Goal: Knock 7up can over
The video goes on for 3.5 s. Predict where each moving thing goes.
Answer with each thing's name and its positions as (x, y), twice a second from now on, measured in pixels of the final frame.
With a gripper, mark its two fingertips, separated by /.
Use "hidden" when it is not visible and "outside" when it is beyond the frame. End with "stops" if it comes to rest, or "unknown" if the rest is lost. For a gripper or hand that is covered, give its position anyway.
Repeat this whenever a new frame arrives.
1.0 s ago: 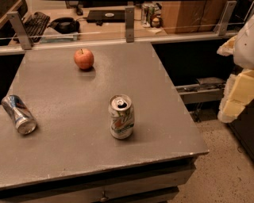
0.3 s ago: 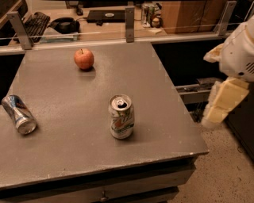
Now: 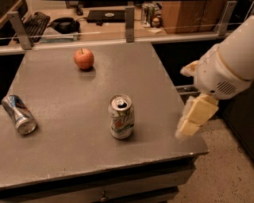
7up can: (121, 117) (121, 117) (121, 117) (121, 117) (117, 112) (107, 108) (91, 107) (81, 106)
robot gripper: (181, 72)/(180, 136) (158, 85)/(155, 148) (143, 92)/(137, 151) (134, 88)/(125, 145) (125, 76)/(113, 131) (119, 64)/(105, 117) (119, 62)/(104, 113) (119, 60)/(103, 110)

